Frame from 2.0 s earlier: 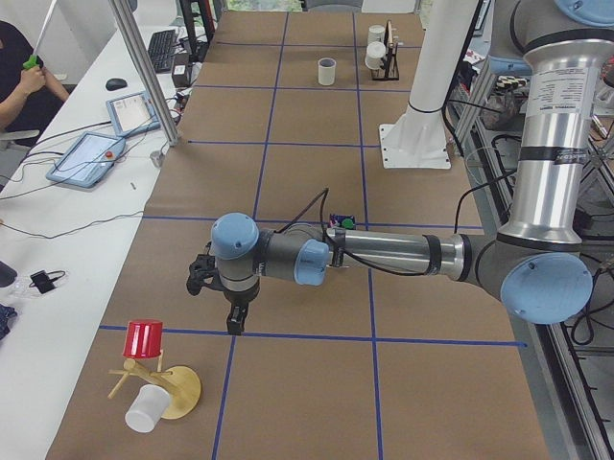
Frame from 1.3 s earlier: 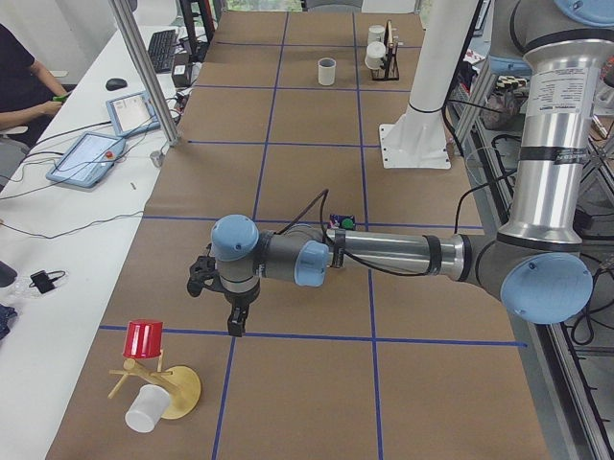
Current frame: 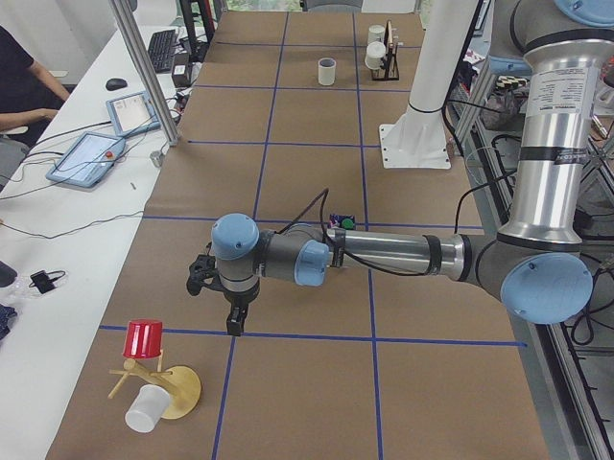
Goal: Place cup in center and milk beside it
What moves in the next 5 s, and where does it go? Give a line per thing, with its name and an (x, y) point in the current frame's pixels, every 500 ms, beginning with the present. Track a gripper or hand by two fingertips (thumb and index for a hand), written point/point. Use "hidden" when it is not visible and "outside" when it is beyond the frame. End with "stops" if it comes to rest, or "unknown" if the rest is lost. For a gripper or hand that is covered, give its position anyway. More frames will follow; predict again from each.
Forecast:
white cup: (327, 72) (327, 72) (327, 72) (327, 72) (327, 72) (327, 72) (327, 72) (327, 73) (325, 73) (319, 71) (293, 79)
human hand on the left: (53, 110)/(59, 115) (56, 108)/(61, 113) (57, 107)/(61, 112) (57, 107)/(61, 112) (57, 107)/(62, 111) stops
robot's left gripper: (239, 330)/(249, 296) (242, 331)/(252, 297) (244, 329)/(254, 296) (246, 332)/(257, 299) (246, 331)/(257, 298) (249, 330)/(259, 297) stops
robot's right gripper: (304, 8)/outside (303, 8)/outside (291, 14)/(292, 6) (295, 35)/(293, 29) (314, 49)/(311, 43) (324, 60)/(322, 53) (330, 65)/(328, 57) (331, 69)/(329, 61) (330, 73)/(329, 70) (321, 66)/(321, 65) (294, 72)/(294, 72)

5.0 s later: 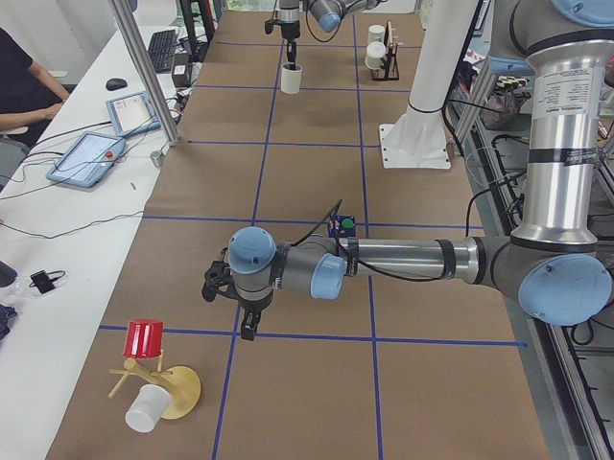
white cup: (291, 80) (279, 104) (270, 122) (268, 125) stops
robot's left gripper: (252, 332)/(261, 299) (252, 332)/(262, 299) (252, 332)/(261, 299) (252, 333)/(262, 299) (247, 327)/(257, 293) (249, 293)/(255, 261) (287, 233)/(288, 205) (329, 217)/(326, 192) (342, 228)/(339, 204) (343, 235)/(340, 212) (341, 239)/(339, 216)
robot's right gripper: (293, 74)/(293, 74) (279, 99)/(279, 99) (271, 116)/(271, 115) (271, 120)/(271, 119) (268, 121)/(269, 113) (257, 94)/(261, 85) (263, 75)/(267, 66) (267, 72)/(271, 63) stops

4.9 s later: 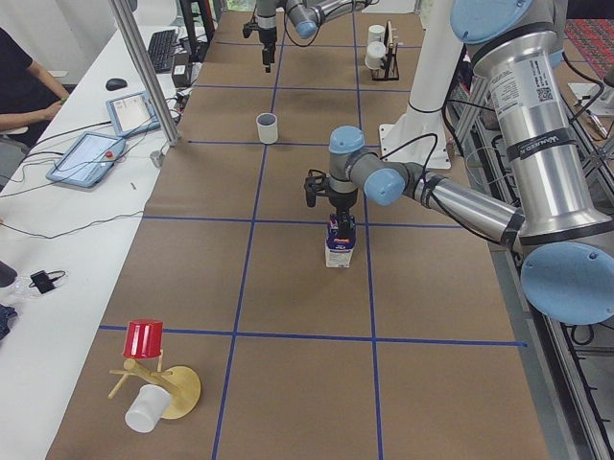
blue and white milk carton: (340, 241) (340, 241) (337, 237) (328, 223) (317, 208) (289, 177) (261, 147) (265, 136) stops
robot's left gripper: (341, 238)/(339, 215) (342, 240)/(340, 218) (342, 238)/(341, 226) (338, 229)/(337, 218) (318, 202)/(318, 192) (283, 157)/(283, 149) (258, 135)/(259, 128) (264, 127)/(266, 120) (268, 128)/(270, 121) (267, 128)/(269, 120) (262, 121)/(265, 105)

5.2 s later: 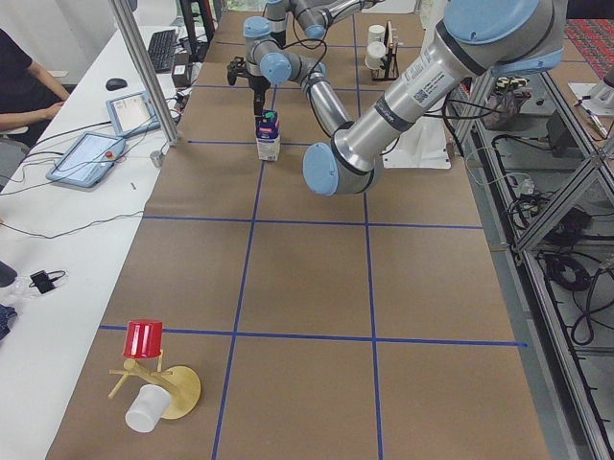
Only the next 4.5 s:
robot's left gripper: (259, 121)/(262, 104) (241, 151)/(248, 131) (233, 225)/(245, 203) (244, 303)/(256, 275) (251, 336)/(259, 304) (257, 338)/(261, 303) stops
robot's right gripper: (278, 76)/(281, 68) (274, 64)/(277, 56) (274, 34)/(275, 24) (290, 10)/(291, 2) (301, 9)/outside stops

